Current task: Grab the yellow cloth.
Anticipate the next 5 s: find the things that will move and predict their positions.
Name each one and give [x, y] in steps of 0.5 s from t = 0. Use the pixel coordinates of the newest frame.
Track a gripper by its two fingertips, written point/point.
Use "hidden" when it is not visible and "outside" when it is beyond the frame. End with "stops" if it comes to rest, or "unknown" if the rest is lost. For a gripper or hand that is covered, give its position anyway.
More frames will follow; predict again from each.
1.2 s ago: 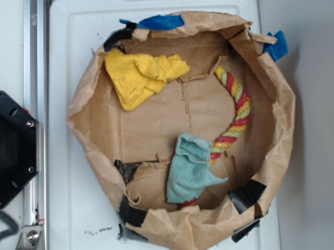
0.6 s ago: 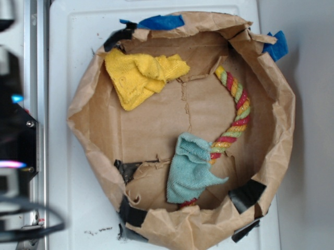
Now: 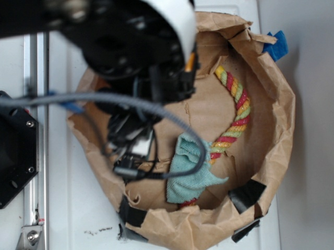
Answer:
yellow cloth: hidden [142, 77] [142, 77] [142, 77] [142, 77] [141, 78] [139, 78] [139, 77] [142, 77] [149, 82] [156, 89]
robot's right gripper: [157, 79]/[143, 144] [124, 93]/[108, 146] [143, 94]/[129, 144] [165, 78]/[154, 128] [148, 84]/[136, 129] [140, 87]/[130, 128] [136, 96]/[129, 121] [139, 98]/[136, 113] [147, 97]/[145, 109] [163, 90]/[162, 105] [177, 105]/[177, 122]

